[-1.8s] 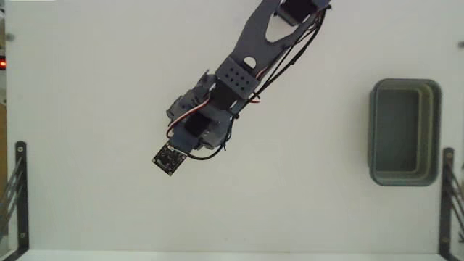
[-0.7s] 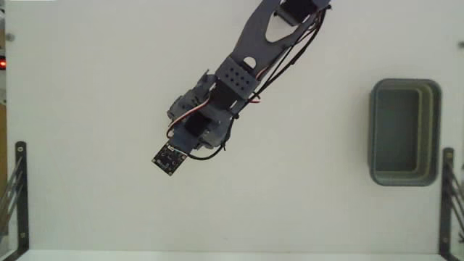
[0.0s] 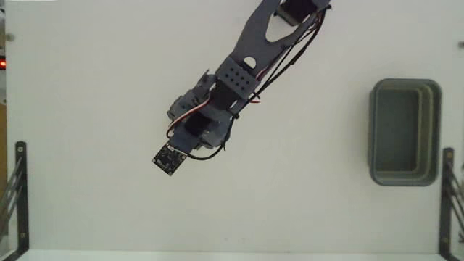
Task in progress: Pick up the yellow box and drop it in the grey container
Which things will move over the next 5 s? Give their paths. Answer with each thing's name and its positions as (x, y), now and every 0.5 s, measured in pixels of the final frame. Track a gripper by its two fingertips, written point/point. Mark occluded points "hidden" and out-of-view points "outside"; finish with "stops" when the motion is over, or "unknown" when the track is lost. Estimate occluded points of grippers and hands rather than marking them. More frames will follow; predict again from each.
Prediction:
gripper: (186, 145)/(194, 137) (186, 145)/(194, 137) (188, 143)/(195, 135) (186, 145)/(194, 137) (183, 149)/(191, 140) (181, 152)/(190, 143) (181, 152)/(190, 143) (182, 154)/(191, 145) (220, 174)/(227, 163) (280, 192)/(282, 179) (345, 188)/(343, 176)

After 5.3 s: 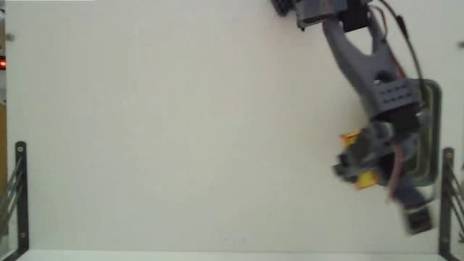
yellow box: (360, 159) (393, 142) (405, 136) (405, 136) (409, 133) (412, 130) (399, 127) (387, 124) stops
gripper: (381, 177)/(376, 164) (418, 154)/(411, 143) (433, 148)/(424, 137) (433, 148)/(424, 137) (435, 145)/(392, 91) (435, 145)/(391, 90) (435, 145)/(391, 90) (435, 145)/(391, 90) (435, 145)/(391, 90) (433, 145)/(390, 89) (417, 144)/(378, 86)

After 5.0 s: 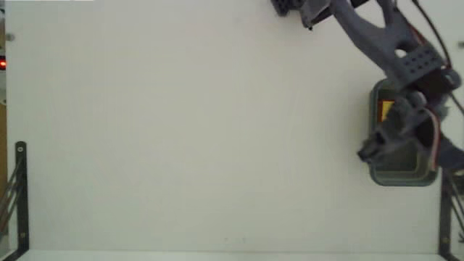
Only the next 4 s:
gripper: (417, 144)/(378, 86) (387, 143)/(358, 81) (355, 133)/(338, 71) (331, 121)/(324, 59) (317, 112)/(316, 53) stops

